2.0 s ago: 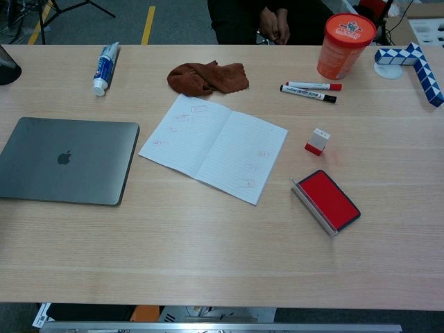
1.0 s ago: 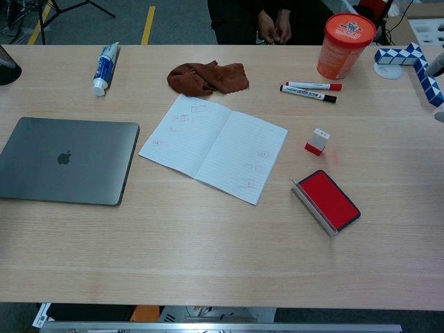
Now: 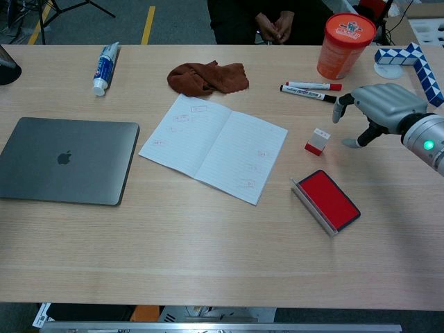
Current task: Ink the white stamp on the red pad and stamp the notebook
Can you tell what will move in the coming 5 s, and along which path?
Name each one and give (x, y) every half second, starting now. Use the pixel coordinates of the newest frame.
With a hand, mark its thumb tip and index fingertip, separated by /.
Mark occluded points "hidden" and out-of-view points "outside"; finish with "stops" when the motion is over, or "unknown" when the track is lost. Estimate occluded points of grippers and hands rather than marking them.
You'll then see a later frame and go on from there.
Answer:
white stamp with red base: (317, 142) (317, 142) (314, 144) (314, 144) (314, 144) (314, 143) (316, 142) (322, 147) (330, 174) (326, 184) (325, 185)
grey robot hand: (343, 142)/(335, 121) (334, 150)/(323, 132) (321, 151)/(313, 134) (319, 146)/(312, 133) (319, 146)/(315, 133) (319, 145)/(315, 134) (321, 143)/(317, 133) (329, 147)/(323, 136) (336, 174)/(328, 165) (332, 183)/(324, 175) (330, 185)/(323, 176)

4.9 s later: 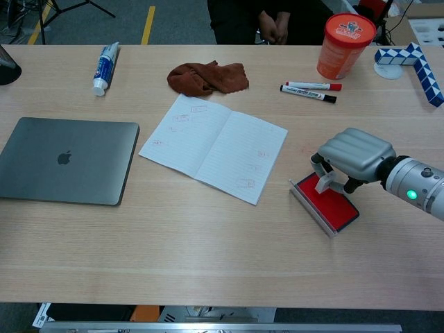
white stamp with red base: (325, 185) (325, 186) (325, 187) (325, 188) (321, 151) (293, 128) (262, 124) (251, 133) (246, 138) (244, 139) (250, 118)
grey robot hand: (330, 185)/(323, 176) (330, 186)/(323, 178) (330, 187)/(323, 180) (331, 189)/(324, 181) (328, 151)/(321, 141) (299, 128)/(292, 117) (268, 125)/(261, 114) (256, 131)/(249, 122) (251, 136)/(243, 128) (249, 138)/(242, 130) (255, 118)/(247, 107)

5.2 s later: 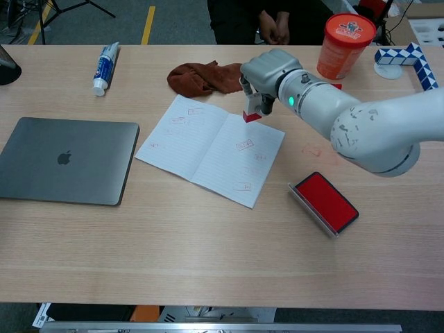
white stamp with red base: (253, 108) (245, 131) (236, 150) (234, 156) (230, 150) (225, 146) (228, 161) (226, 171) (225, 172) (234, 154) (266, 121)
grey robot hand: (258, 108)/(250, 96) (250, 130)/(241, 120) (241, 148)/(232, 140) (239, 154)/(230, 148) (236, 149)/(226, 141) (232, 145)/(220, 135) (234, 160)/(223, 153) (232, 169)/(223, 163) (232, 170)/(222, 165) (240, 153)/(230, 146) (271, 121)/(262, 111)

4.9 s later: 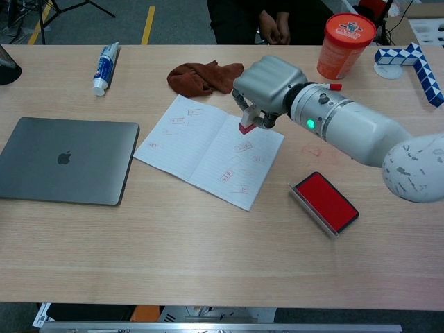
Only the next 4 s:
white stamp with red base: (250, 120) (304, 126) (323, 144) (325, 153) (329, 157) (327, 154) (323, 148) stops
grey robot hand: (255, 120)/(246, 110) (308, 126)/(301, 116) (329, 144)/(320, 135) (331, 152)/(323, 144) (335, 155)/(329, 149) (334, 152)/(324, 142) (340, 142)/(327, 122) (363, 105)/(342, 74) outside
human hand on the left: (278, 33)/(278, 40) (278, 33)/(278, 40) (278, 34)/(277, 41) (276, 37)/(276, 43) (277, 40)/(277, 46) stops
human hand on the right: (280, 33)/(282, 42) (280, 33)/(282, 42) (279, 34)/(281, 42) (279, 37)/(281, 44) (281, 40)/(282, 46) stops

